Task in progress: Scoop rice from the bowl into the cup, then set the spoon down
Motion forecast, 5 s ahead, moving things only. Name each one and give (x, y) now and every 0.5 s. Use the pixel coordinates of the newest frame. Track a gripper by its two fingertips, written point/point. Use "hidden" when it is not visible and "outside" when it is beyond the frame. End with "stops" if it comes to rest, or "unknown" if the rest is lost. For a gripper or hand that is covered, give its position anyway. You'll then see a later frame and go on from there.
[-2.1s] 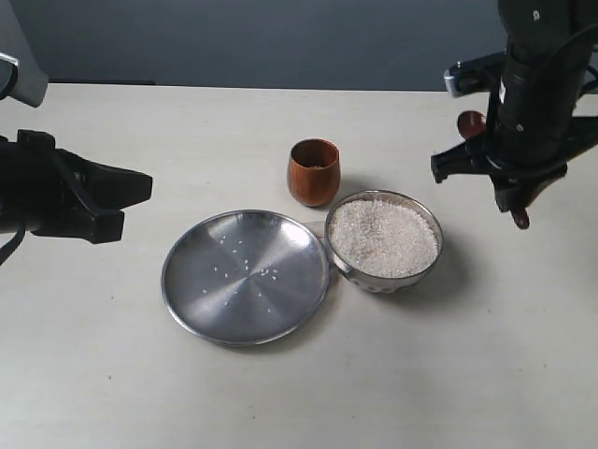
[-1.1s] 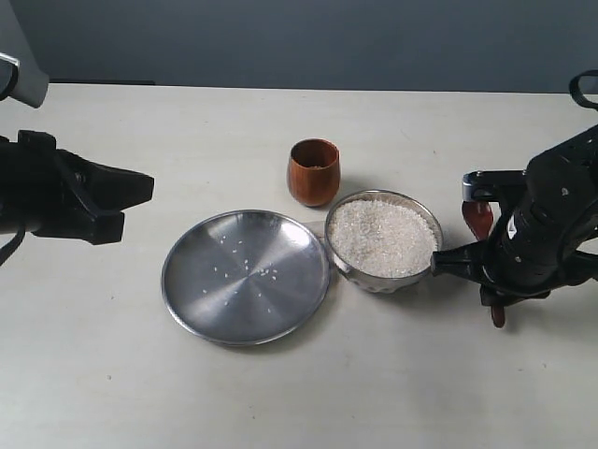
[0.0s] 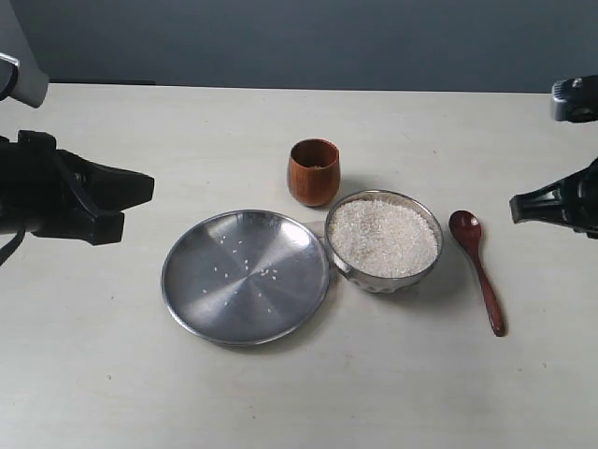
robot's left gripper: (136, 184)/(136, 184) (99, 167)/(99, 167) (93, 263)/(93, 263) (93, 271)/(93, 271) (93, 271)/(93, 271) (17, 229)/(17, 229) outside outside outside outside outside
robot's right gripper: (580, 219)/(581, 219) outside outside outside stops

